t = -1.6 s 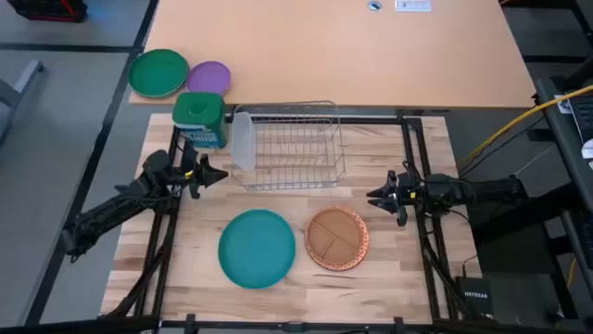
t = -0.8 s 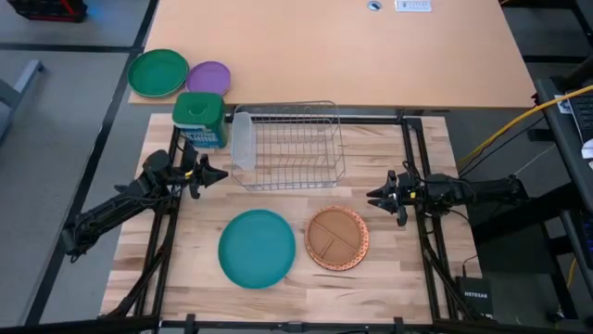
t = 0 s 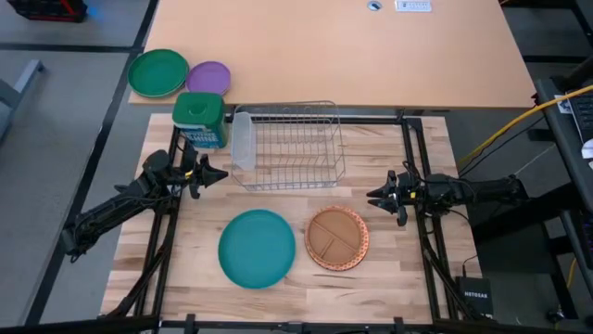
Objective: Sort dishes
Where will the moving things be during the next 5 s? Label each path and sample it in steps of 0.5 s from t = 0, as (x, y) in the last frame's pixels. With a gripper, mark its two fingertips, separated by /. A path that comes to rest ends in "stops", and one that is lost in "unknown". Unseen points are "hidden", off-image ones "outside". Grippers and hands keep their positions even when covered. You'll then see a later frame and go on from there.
robot's left gripper: (229, 175)/(229, 176) (229, 175)/(229, 175) (229, 174)/(229, 174) (229, 174)/(229, 174) (228, 180)/(228, 181) (228, 187)/(228, 187) (227, 193)/(227, 193) stops
robot's right gripper: (367, 201)/(367, 196) (368, 198)/(367, 193) (361, 193)/(359, 188) (309, 209)/(307, 203) (280, 223)/(280, 217) (274, 222)/(276, 216) (275, 219)/(277, 214) (277, 222)/(284, 214) (287, 225)/(295, 218) (287, 231)/(295, 224) (288, 230)/(291, 228)

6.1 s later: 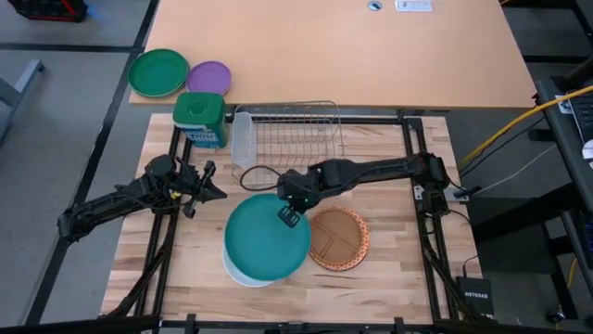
teal plate: (267, 237) (288, 176) (309, 116) (326, 110) (343, 118) (349, 124) (346, 127) (343, 129) (338, 130) (333, 132) (326, 131)
robot's left gripper: (227, 197)/(227, 197) (227, 196)/(227, 196) (227, 192)/(227, 192) (227, 192)/(227, 192) (228, 192)/(228, 193) (220, 181)/(220, 181) (252, 177)/(252, 178) (319, 169)/(319, 170) (336, 164)/(336, 170) (334, 166)/(333, 177) (327, 163)/(327, 172)
robot's right gripper: (295, 203)/(295, 203) (318, 145)/(318, 145) (345, 97)/(345, 97) (369, 84)/(369, 84) (387, 110)/(387, 110) (386, 114)/(386, 114) (383, 117)/(383, 117) (379, 117)/(379, 117) (378, 119)/(378, 119) (369, 124)/(369, 124) (363, 123)/(363, 123)

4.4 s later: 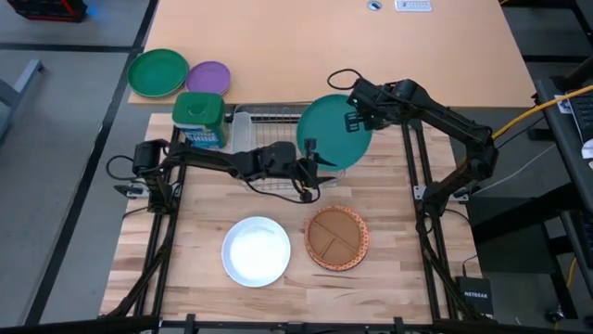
teal plate: (335, 132) (328, 131) (324, 128) (322, 127) (322, 128) (318, 120) (325, 124) (325, 131) (329, 134) (325, 141) (322, 141)
robot's left gripper: (336, 167)/(335, 177) (329, 166)/(328, 176) (325, 162)/(325, 165) (324, 162)/(324, 162) (324, 161)/(324, 161) (324, 151)/(324, 151) (328, 133)/(328, 133) (327, 129)/(327, 129) (329, 125)/(329, 125) (326, 131)/(326, 131) (321, 124)/(323, 124)
robot's right gripper: (371, 123)/(371, 123) (364, 124)/(364, 124) (362, 123)/(362, 123) (356, 122)/(359, 122) (356, 119)/(362, 119) (372, 92)/(378, 90) (392, 76)/(399, 74) (394, 77)/(401, 74) (394, 77)/(401, 74) (391, 80)/(397, 77) (388, 83)/(394, 79)

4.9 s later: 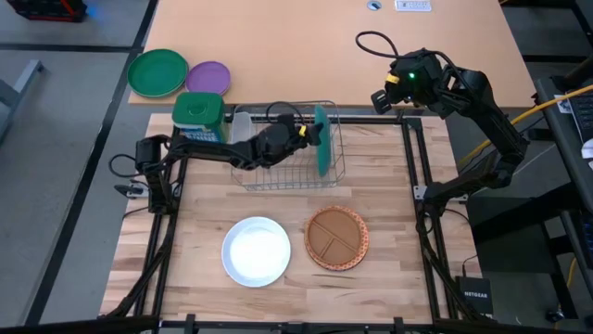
robot's left gripper: (321, 125)/(323, 124) (320, 123)/(325, 124) (324, 118)/(330, 119) (330, 125)/(336, 128) (333, 128)/(338, 133) (334, 131)/(340, 138) (335, 132)/(340, 140) (335, 139)/(340, 147) (335, 144)/(340, 153) (319, 148)/(323, 157) (278, 183)/(279, 193)
robot's right gripper: (388, 83)/(394, 79) (387, 82)/(393, 79) (378, 89)/(384, 86) (368, 95)/(374, 91) (339, 102)/(343, 98) (322, 114)/(325, 110) (327, 122)/(330, 117) (333, 121)/(336, 117) (333, 121)/(336, 117) (328, 119)/(331, 114) (312, 144)/(314, 139)

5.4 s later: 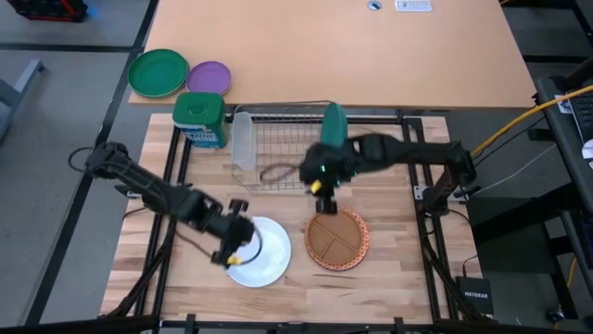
white plate: (257, 251) (257, 251) (257, 251) (257, 251) (257, 251) (257, 251) (256, 257) (255, 258) (254, 256) (258, 251) (277, 228)
robot's left gripper: (248, 233)/(245, 244) (232, 265)/(228, 275) (232, 266)/(227, 274) (238, 259)/(233, 267) (239, 258)/(234, 266) (240, 258)/(237, 263) (236, 266)/(235, 267) (232, 271)/(232, 271) (234, 276)/(234, 277) (235, 280)/(235, 280) (243, 271)/(243, 271)
robot's right gripper: (307, 193)/(307, 186) (290, 232)/(291, 226) (283, 231)/(286, 226) (283, 224)/(286, 220) (279, 234)/(282, 230) (279, 239)/(282, 235) (279, 245)/(282, 241) (276, 240)/(279, 236) (274, 235)/(276, 230) (273, 223)/(276, 218) (291, 197)/(295, 191)

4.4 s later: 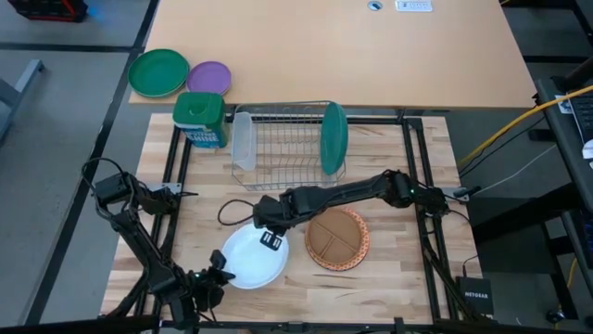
white plate: (254, 255) (273, 232) (292, 210) (306, 170) (310, 140) (311, 141) (311, 141) (308, 143) (312, 144) stops
robot's left gripper: (234, 279)/(234, 279) (240, 275)/(240, 275) (272, 248)/(272, 248) (301, 183)/(301, 183) (306, 141)/(306, 141) (312, 138)/(312, 138) (310, 140)/(310, 140) (309, 144)/(311, 145) (312, 142)/(317, 144) (314, 142)/(318, 144) (319, 152)/(323, 158)
robot's right gripper: (274, 225)/(277, 220) (283, 203)/(287, 197) (332, 167)/(336, 160) (356, 141)/(361, 133) (362, 137)/(367, 129) (361, 138)/(366, 131) (361, 140)/(365, 132) (361, 140)/(365, 132) (360, 142)/(364, 134) (360, 142)/(364, 134) (357, 157)/(360, 149)

